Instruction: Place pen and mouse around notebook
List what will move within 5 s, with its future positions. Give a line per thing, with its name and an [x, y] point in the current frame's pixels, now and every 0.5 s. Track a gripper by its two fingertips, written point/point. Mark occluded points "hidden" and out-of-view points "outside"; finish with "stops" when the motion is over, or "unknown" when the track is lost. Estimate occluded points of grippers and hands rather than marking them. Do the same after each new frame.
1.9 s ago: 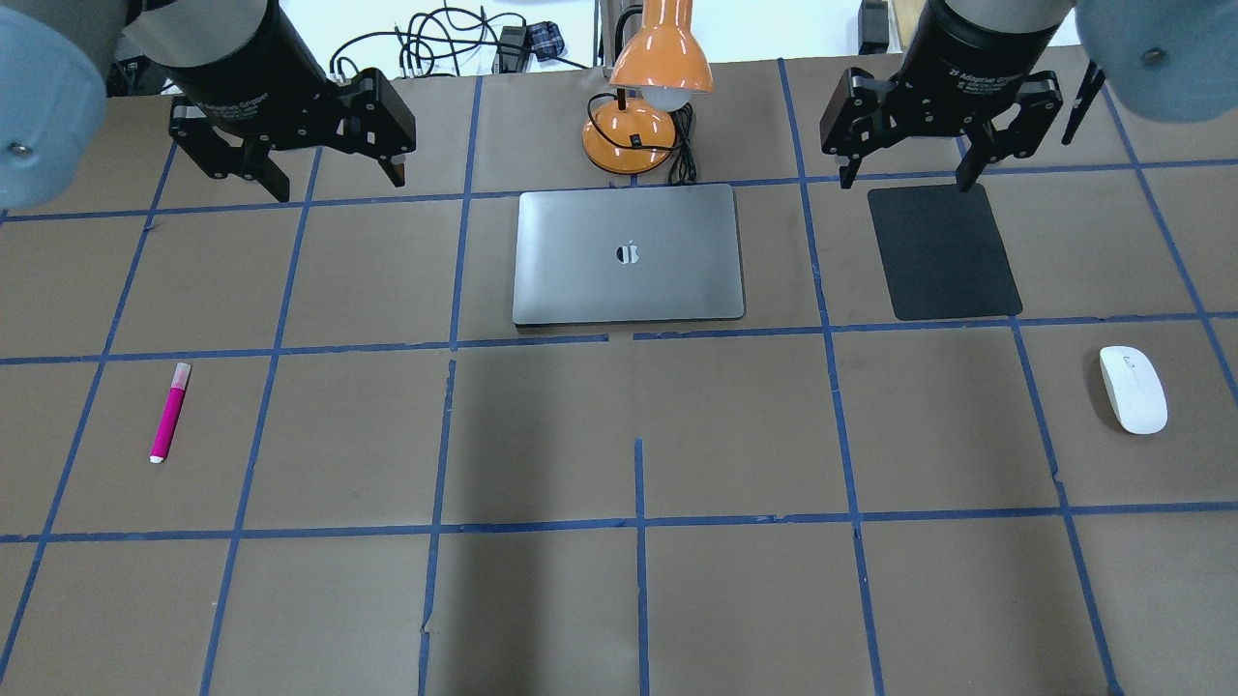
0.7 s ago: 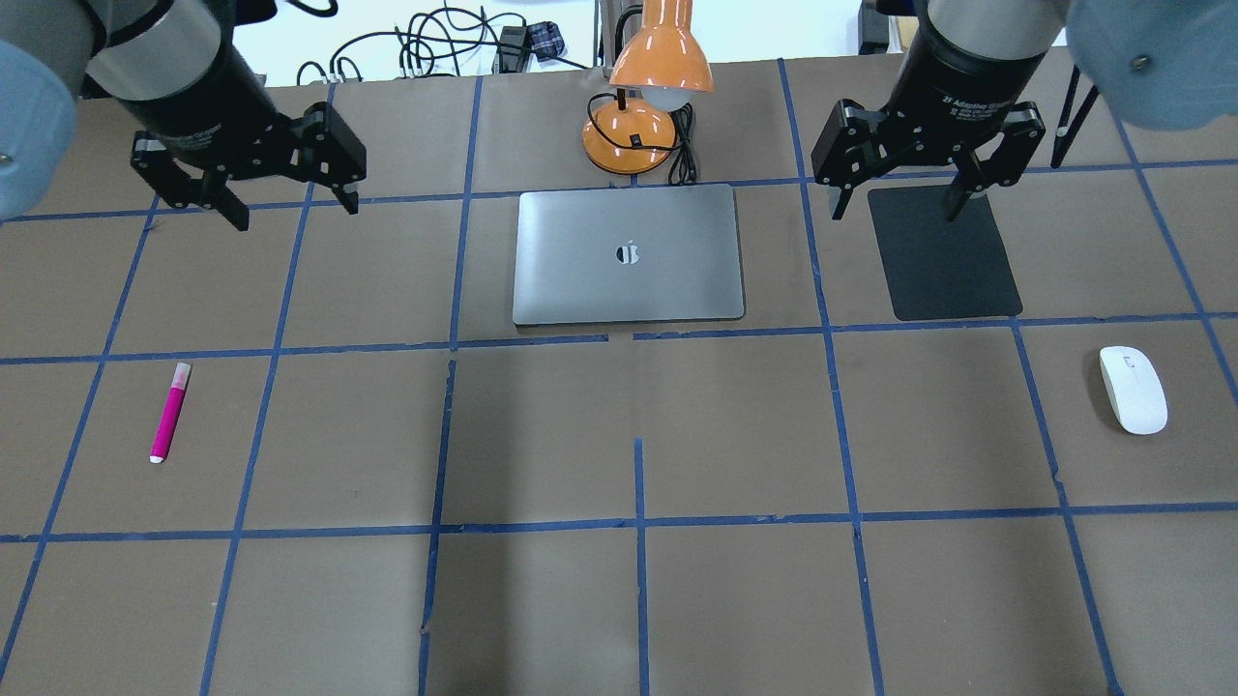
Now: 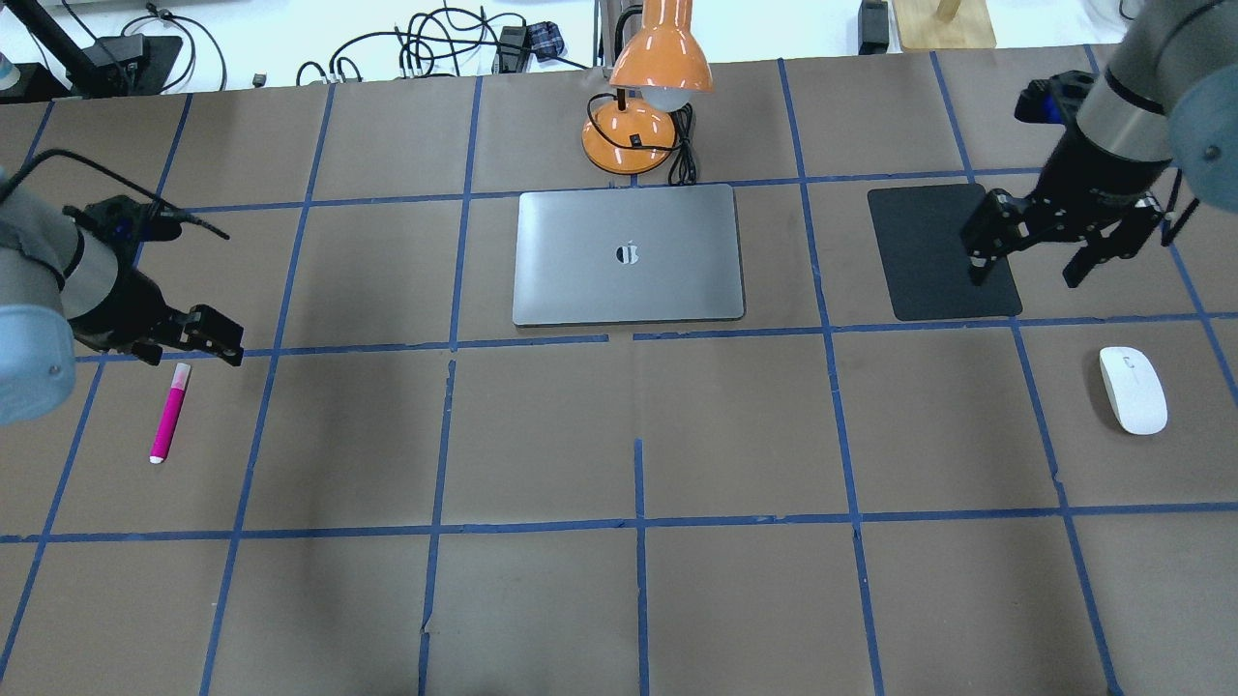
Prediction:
pink marker pen: [170, 412] [170, 412] [170, 412] [170, 412] [171, 411] [185, 405] [273, 373] [382, 370] [487, 402] [577, 417] [631, 418]
white computer mouse: [1134, 389] [1134, 389] [1134, 389] [1134, 389] [1133, 389] [1126, 380] [1085, 319] [991, 247] [956, 246] [949, 252] [948, 253]
robot's left gripper: [164, 355]/[239, 355] [130, 413]/[198, 418] [136, 421]/[199, 426] [142, 420]/[201, 425] [164, 421]/[185, 423] [168, 416]/[180, 416] [256, 383]/[268, 381] [383, 376]/[394, 369] [496, 410]/[501, 398] [588, 428]/[589, 415] [642, 422]/[643, 409]
robot's right gripper: [973, 278]/[1061, 280] [1102, 341]/[1182, 335] [1113, 372]/[1186, 367] [1110, 387]/[1184, 386] [1095, 404]/[1167, 404] [1107, 400]/[1156, 400] [1079, 341]/[1128, 339] [960, 249]/[1005, 248] [933, 255]/[976, 255] [926, 253]/[990, 253] [920, 214]/[992, 210]

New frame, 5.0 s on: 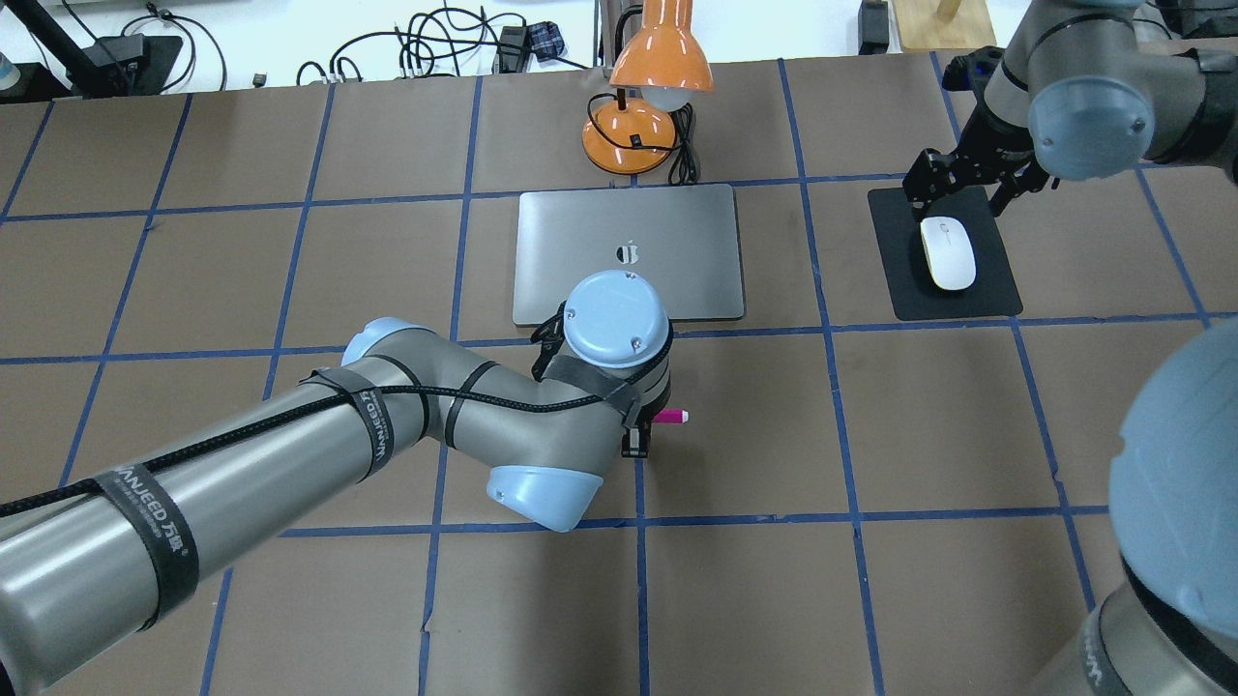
robot's left gripper: [642, 422]/[643, 409] [644, 429]/[644, 417] [645, 437]/[645, 424] [644, 447]/[644, 434] [636, 460]/[642, 394] [604, 441]/[639, 378] [526, 396]/[595, 347] [416, 301]/[511, 272] [334, 245]/[437, 237] [304, 236]/[410, 229] [303, 237]/[409, 228]
robot's right gripper: [920, 214]/[992, 210] [908, 210]/[990, 208] [872, 217]/[974, 216] [887, 236]/[1001, 236] [860, 186]/[968, 188] [857, 195]/[965, 191] [844, 198]/[950, 196] stops

